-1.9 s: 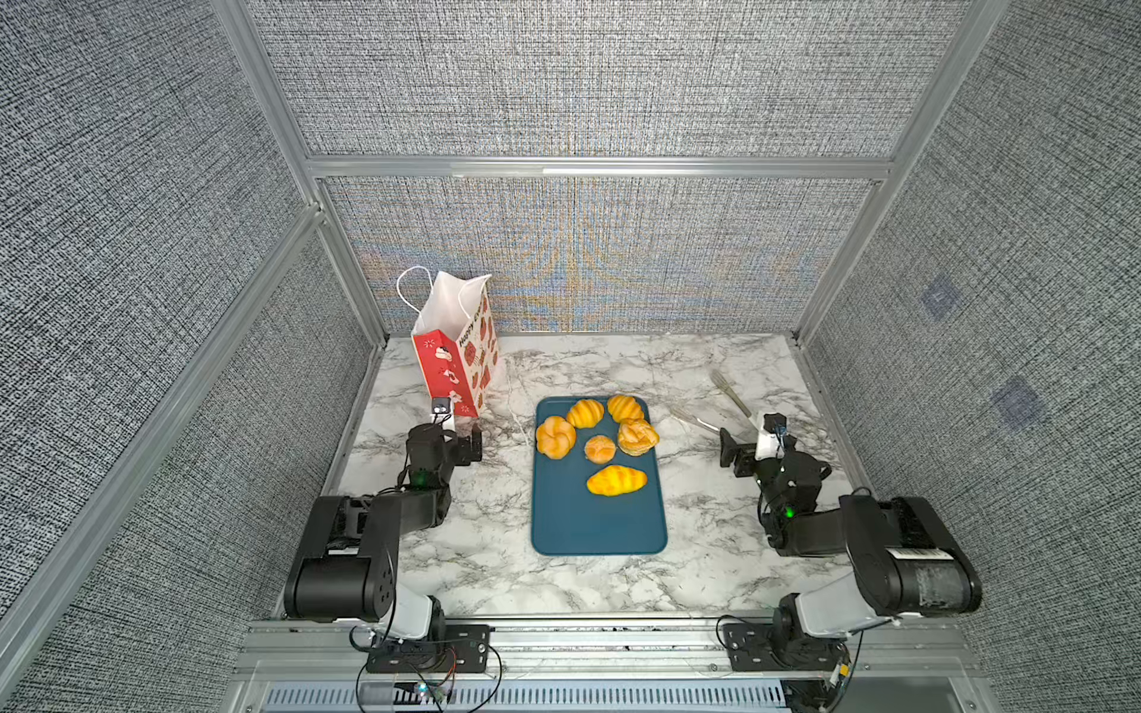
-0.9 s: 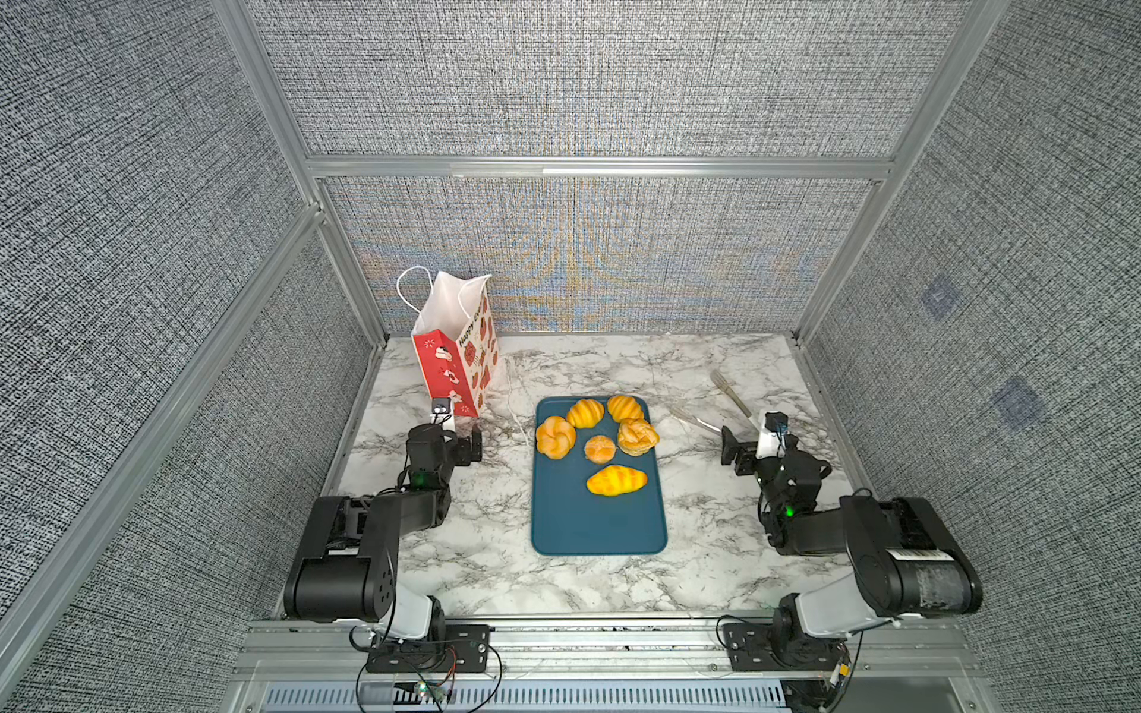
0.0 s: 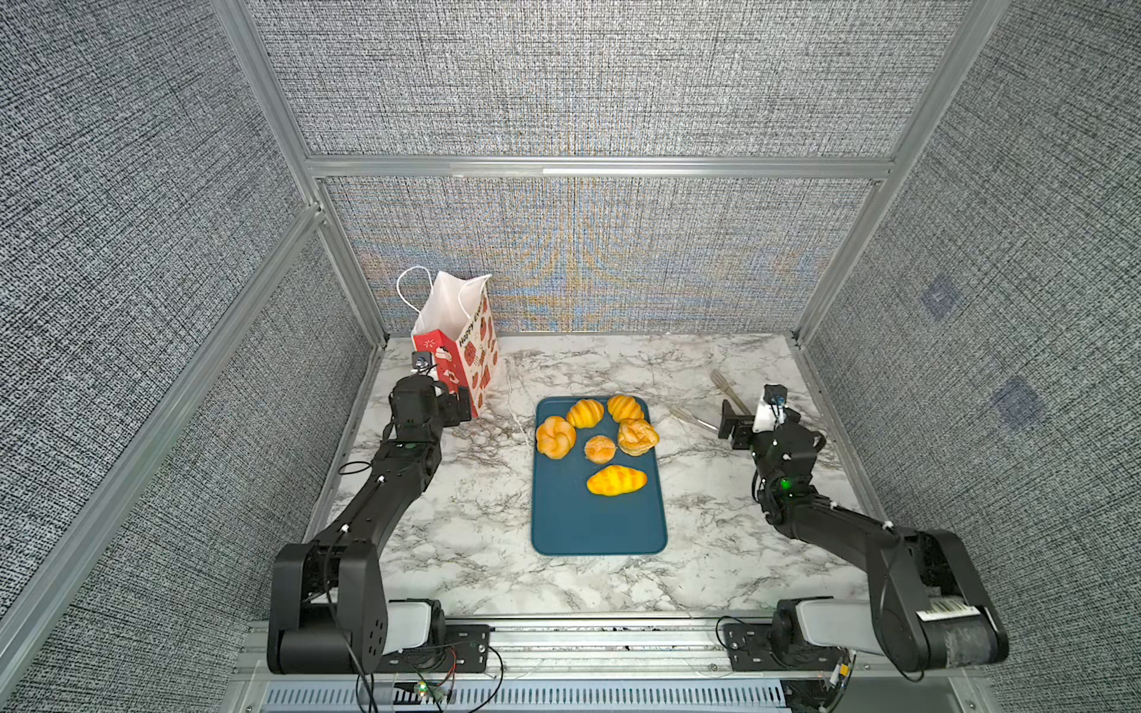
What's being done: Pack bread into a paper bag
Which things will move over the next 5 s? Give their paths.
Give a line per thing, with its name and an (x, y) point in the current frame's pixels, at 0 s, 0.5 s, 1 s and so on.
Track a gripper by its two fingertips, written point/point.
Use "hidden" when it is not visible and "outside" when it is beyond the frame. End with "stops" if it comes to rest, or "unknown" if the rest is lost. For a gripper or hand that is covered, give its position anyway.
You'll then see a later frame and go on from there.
robot's left gripper: (412, 393)/(460, 389) (405, 387)/(456, 381) (434, 399)/(483, 395) (441, 400)/(488, 395) (428, 386)/(479, 376) (397, 344)/(452, 331) (406, 339)/(458, 331) (399, 341)/(446, 322) (389, 331)/(426, 307) (396, 343)/(427, 323) (404, 337)/(415, 330)
robot's right gripper: (725, 403)/(771, 403) (703, 359)/(753, 353) (689, 358)/(738, 346) (669, 363)/(717, 346) (651, 371)/(695, 352) (612, 367)/(653, 346) (602, 367)/(643, 345) (604, 370)/(645, 347) (610, 369)/(652, 347) (617, 370)/(659, 349) (620, 369)/(662, 348)

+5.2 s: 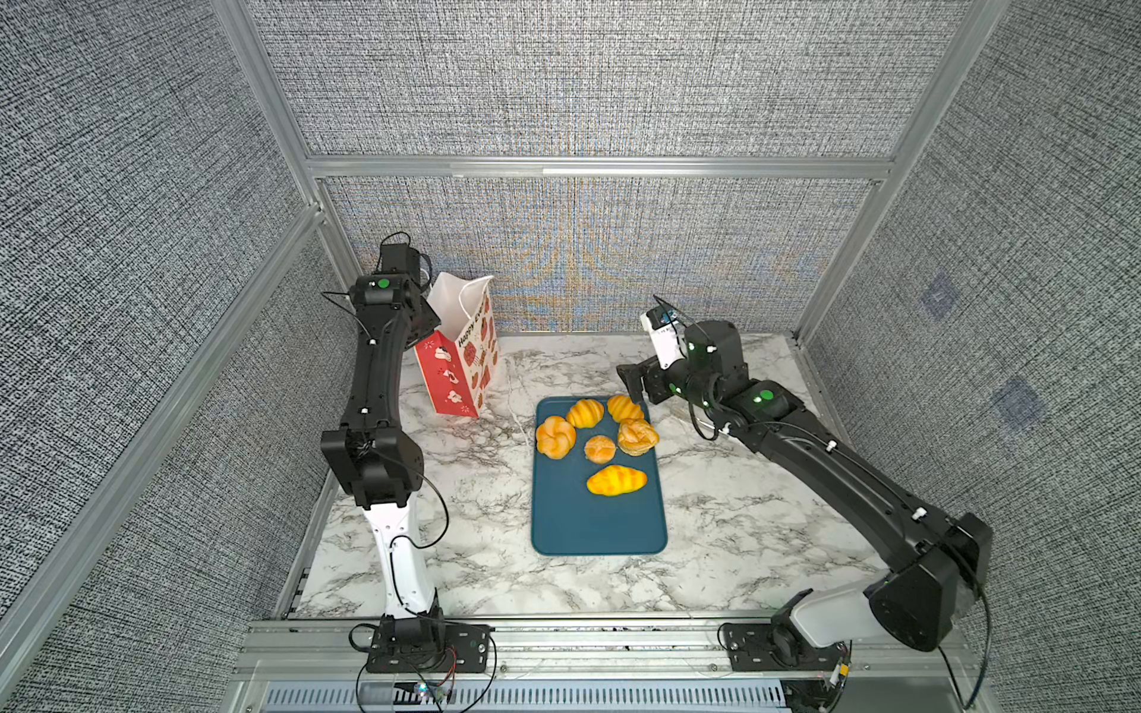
red and white paper bag: (456, 344) (463, 345) (467, 357) (459, 387) (443, 414) (443, 432) (431, 445) stops
robot's left gripper: (408, 339)/(418, 333) (422, 341)/(424, 340) (414, 345)/(416, 344) (402, 381)/(404, 380) (382, 423)/(385, 421) (387, 447)/(389, 446) (377, 444)/(403, 423) (366, 430)/(410, 398) (384, 405)/(430, 372) (405, 378)/(449, 351) (384, 360)/(433, 332)
robot's right gripper: (618, 369)/(661, 348) (618, 367)/(661, 346) (612, 368)/(654, 347) (602, 385)/(645, 363) (590, 396)/(632, 372) (594, 394)/(637, 369) (599, 397)/(642, 371) (598, 396)/(641, 369) (585, 381)/(627, 353) (580, 390)/(621, 360) (583, 398)/(623, 367)

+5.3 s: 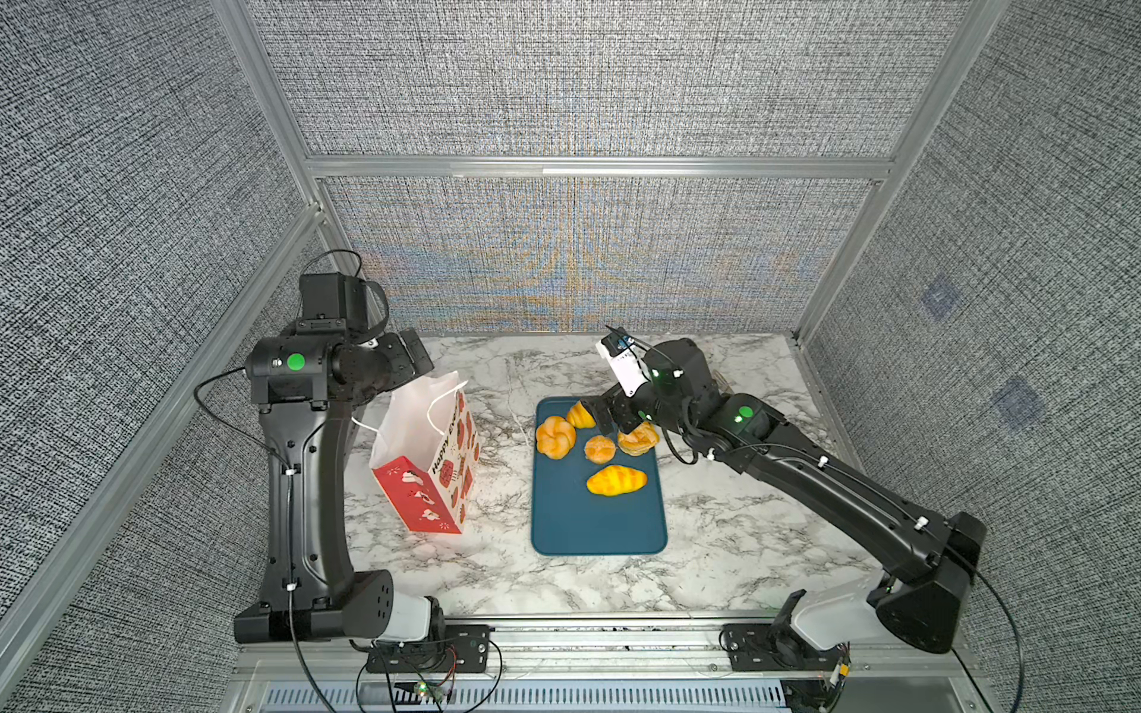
red and white paper bag: (426, 451) (426, 451) (426, 451) (431, 453) (435, 440) (423, 418) (442, 390) (458, 394) (456, 403) stops
robot's left gripper: (367, 386)/(422, 358) (347, 430)/(400, 407) (354, 443)/(395, 426) (383, 456)/(386, 455) (392, 440)/(394, 439) (395, 411)/(398, 410) (415, 393)/(417, 391) (429, 398)/(431, 396) (407, 412)/(435, 400) (390, 427)/(442, 405) (362, 419)/(417, 401)
robot's right gripper: (582, 400)/(622, 370) (581, 403)/(621, 374) (595, 397)/(636, 370) (603, 392)/(645, 367) stops

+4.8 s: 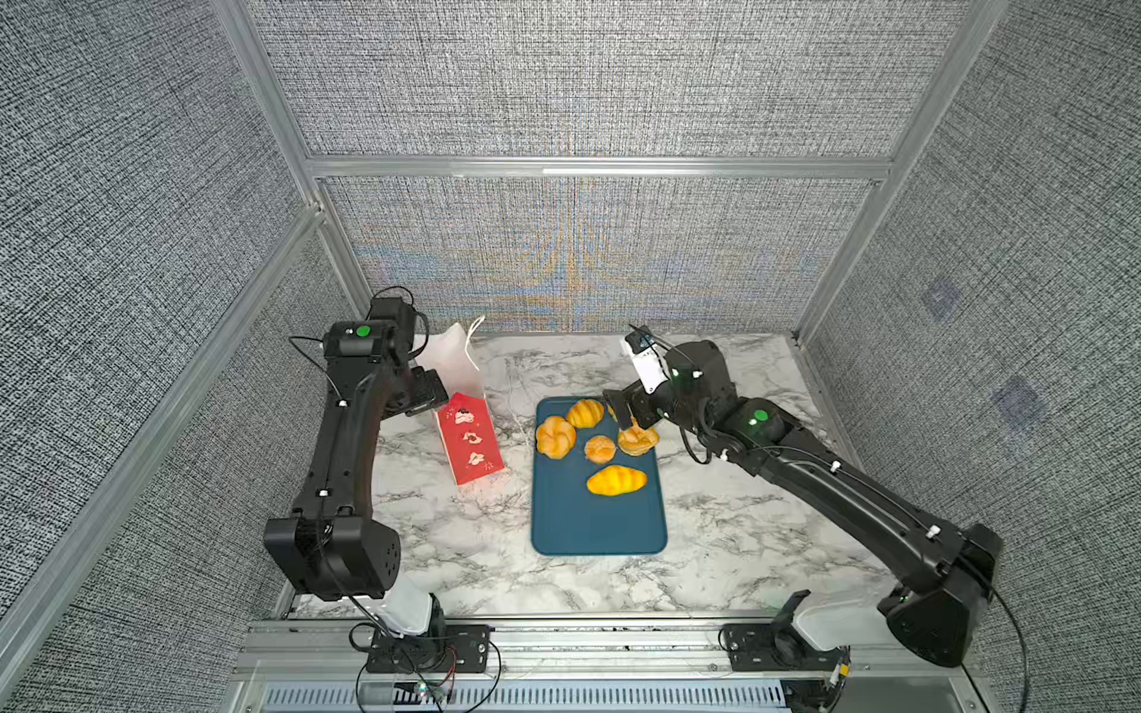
robot's left gripper: (380, 426)/(432, 406) (354, 417)/(410, 401) (348, 410)/(404, 395) (346, 409)/(402, 393) (366, 424)/(421, 402) (408, 423)/(455, 393) (454, 414)/(498, 390) (504, 414)/(552, 401) (521, 410)/(572, 402) (530, 411)/(580, 404) (547, 401)/(596, 397)
robot's right gripper: (604, 393)/(646, 366) (604, 394)/(646, 367) (607, 395)/(649, 367) (610, 397)/(652, 369) (610, 401)/(651, 374) (614, 390)/(657, 365) (649, 385)/(696, 367) (703, 362)/(752, 356) (715, 355)/(761, 357) (722, 380)/(766, 381) (721, 379)/(762, 379)

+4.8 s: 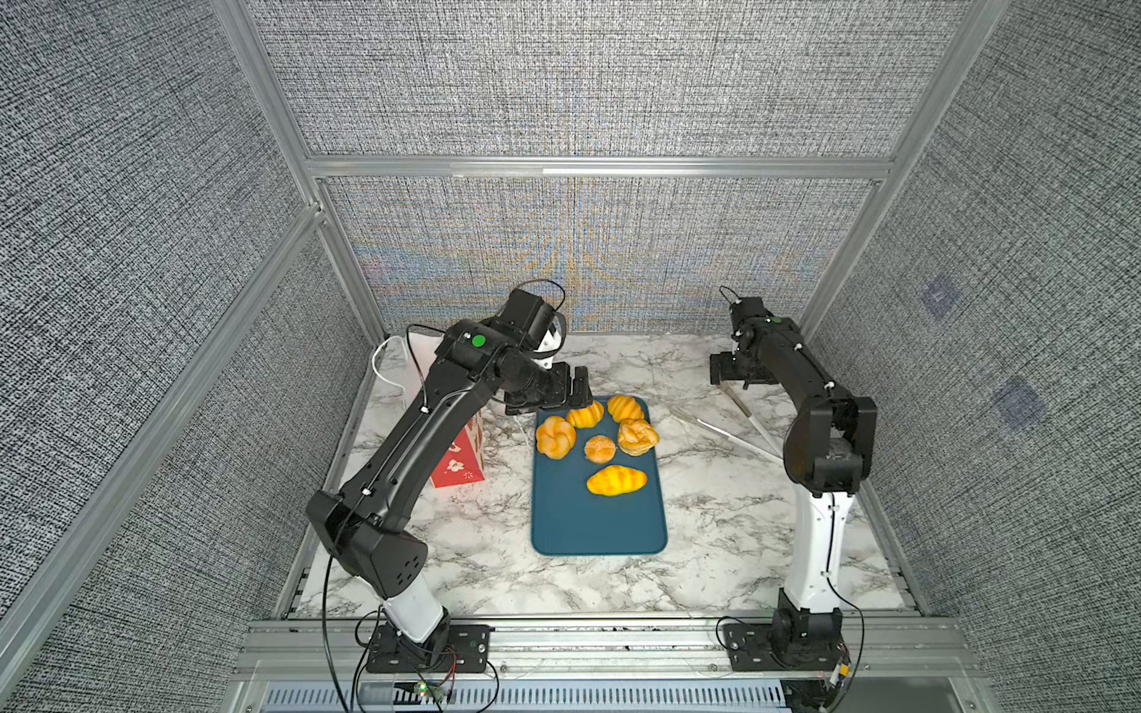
metal tongs with white handle: (736, 424) (736, 424) (736, 424) (735, 425) (732, 425) (728, 425) (720, 421) (725, 412) (711, 416) (687, 426) (675, 431)
robot's left gripper: (542, 407)/(591, 401) (551, 401)/(599, 398) (553, 401)/(600, 398) (546, 403)/(594, 401) (541, 403)/(589, 401) (539, 402)/(587, 400) (539, 395)/(586, 392) (542, 379)/(590, 373) (539, 381)/(583, 373) (544, 364)/(578, 357) (579, 365)/(596, 358)
robot's right gripper: (721, 380)/(762, 380) (715, 378)/(750, 380) (714, 384)/(741, 386) (717, 389)/(733, 391) (721, 390)/(731, 391) (730, 390)/(734, 391) (733, 391)/(734, 391) (743, 383)/(745, 383) (724, 375)/(726, 376) (696, 385)/(697, 385) (667, 388)/(667, 389)

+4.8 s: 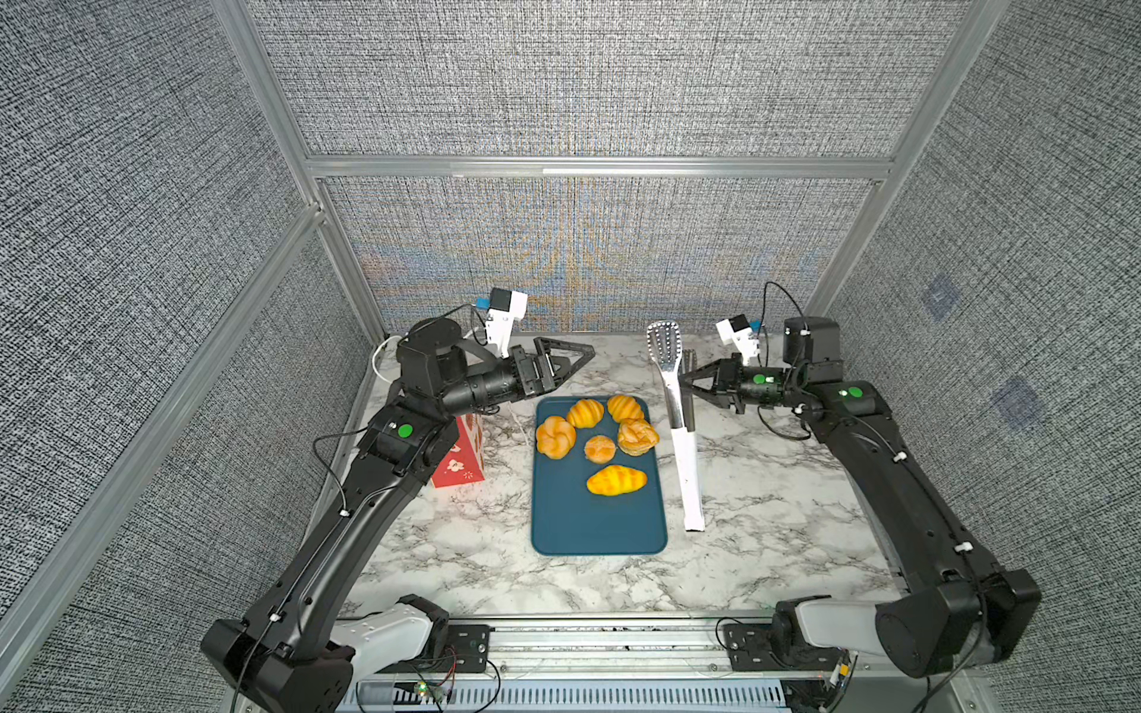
metal tongs with white handle: (681, 424) (665, 440) (636, 436) (614, 437) (604, 444) (590, 446) (581, 432) (585, 388) (585, 359) stops
robot's left gripper: (569, 362)/(591, 351) (587, 374)/(600, 367) (592, 373)/(602, 367) (588, 370)/(598, 368) (590, 368)/(591, 368) (583, 371)/(584, 371) (576, 362)/(577, 362) (548, 319)/(549, 319) (549, 287)/(549, 286) stops
robot's right gripper: (677, 381)/(678, 381) (648, 399)/(648, 400) (614, 400)/(614, 401) (597, 395)/(597, 396) (584, 404)/(585, 405) (579, 393)/(581, 397) (584, 373)/(596, 394) (613, 379)/(617, 397) (624, 380)/(622, 398) (610, 369)/(610, 389) (606, 368)/(606, 389)

